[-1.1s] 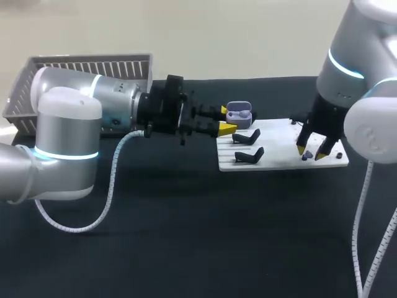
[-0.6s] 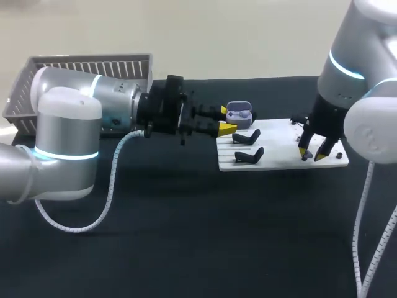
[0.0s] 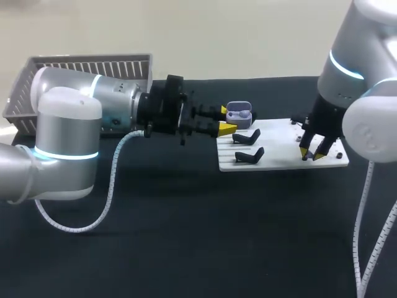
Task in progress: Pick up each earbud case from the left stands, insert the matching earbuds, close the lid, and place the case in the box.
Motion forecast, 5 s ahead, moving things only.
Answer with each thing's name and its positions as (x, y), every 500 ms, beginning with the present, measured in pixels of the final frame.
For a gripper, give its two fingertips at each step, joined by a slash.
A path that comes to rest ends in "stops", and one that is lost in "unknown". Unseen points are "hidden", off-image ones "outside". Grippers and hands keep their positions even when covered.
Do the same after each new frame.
purple earbud: (308, 155) (310, 150) (316, 129) (303, 108) (279, 99) (257, 99) (249, 96) (242, 96) (236, 103) (234, 106) (235, 108)
robot's right gripper: (306, 156)/(314, 159) (307, 151)/(314, 153) (313, 129)/(321, 131) (299, 106)/(308, 105) (273, 99)/(282, 97) (250, 100)/(258, 98) (249, 97)/(257, 94) (235, 100)/(243, 96) (232, 104)/(239, 100) (229, 107)/(237, 103) (231, 110)/(238, 107)

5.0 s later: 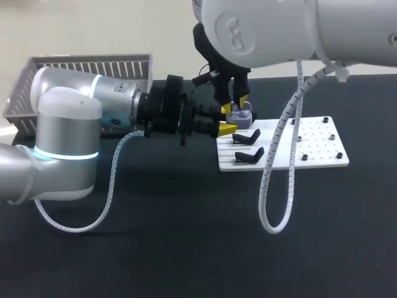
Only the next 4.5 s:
purple earbud case: (239, 115) (239, 115) (239, 115) (239, 115) (239, 115) (239, 116) (239, 118) (213, 104) (180, 87) (147, 70)
robot's left gripper: (237, 119)/(236, 129) (237, 119)/(236, 129) (237, 119)/(236, 129) (237, 119)/(236, 129) (237, 119)/(236, 129) (237, 119)/(236, 129) (237, 119)/(236, 129) (237, 119)/(236, 129) (221, 107)/(222, 116) (152, 75)/(156, 85)
robot's right gripper: (231, 110)/(238, 107) (232, 111)/(239, 107) (231, 112)/(239, 109) (224, 98)/(259, 87) (245, 91)/(288, 90) (245, 107)/(288, 106) (248, 106)/(291, 103) (253, 90)/(301, 84) (254, 95)/(299, 87) (258, 96)/(302, 88)

